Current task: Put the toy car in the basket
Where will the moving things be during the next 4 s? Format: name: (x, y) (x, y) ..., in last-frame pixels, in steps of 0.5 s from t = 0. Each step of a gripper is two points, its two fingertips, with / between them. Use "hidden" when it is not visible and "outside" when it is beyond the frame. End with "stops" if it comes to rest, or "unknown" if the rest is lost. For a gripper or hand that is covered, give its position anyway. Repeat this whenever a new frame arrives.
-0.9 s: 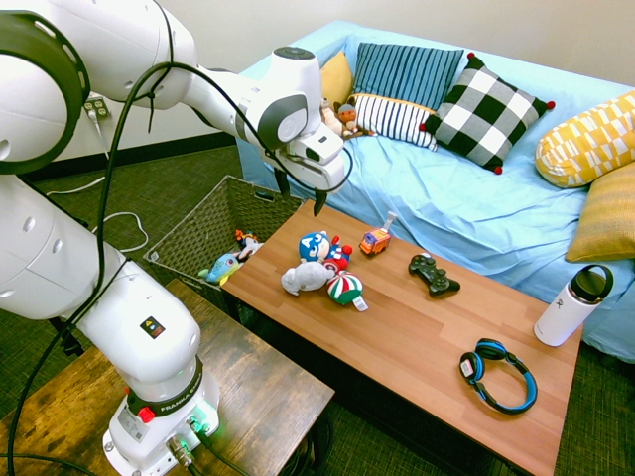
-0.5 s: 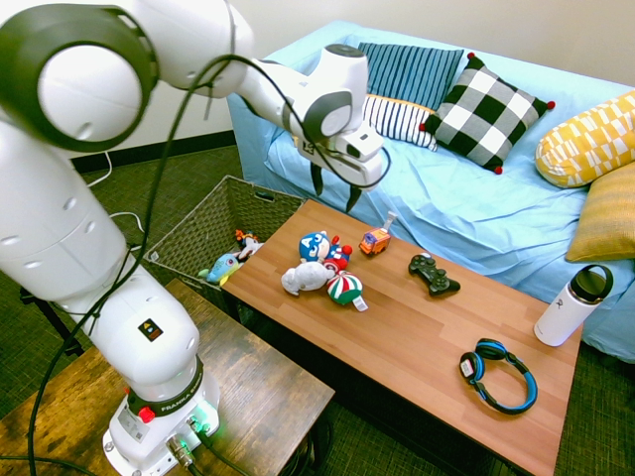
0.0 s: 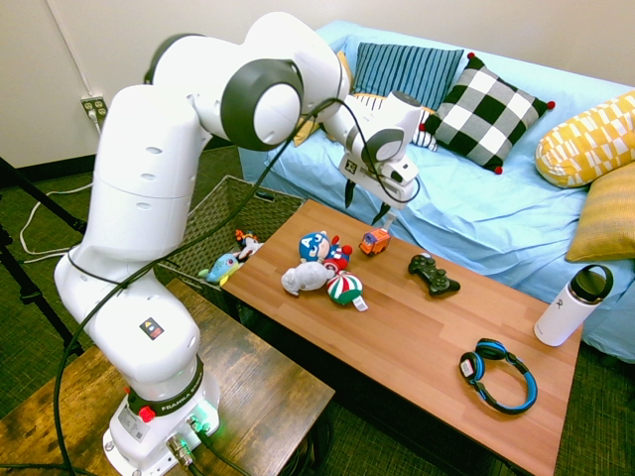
orange toy truck: (377, 238) (377, 238) (377, 238) (378, 238) (380, 231) (352, 181) (237, 176) (217, 181) hidden
gripper: (372, 220)/(349, 204) (387, 242)/(366, 227) (382, 244)/(361, 230) (383, 246)/(367, 235) (386, 242)/(375, 235) (375, 181)/(361, 176) (237, 177)/(223, 178) (224, 182)/(210, 183) (248, 168)/(224, 167)

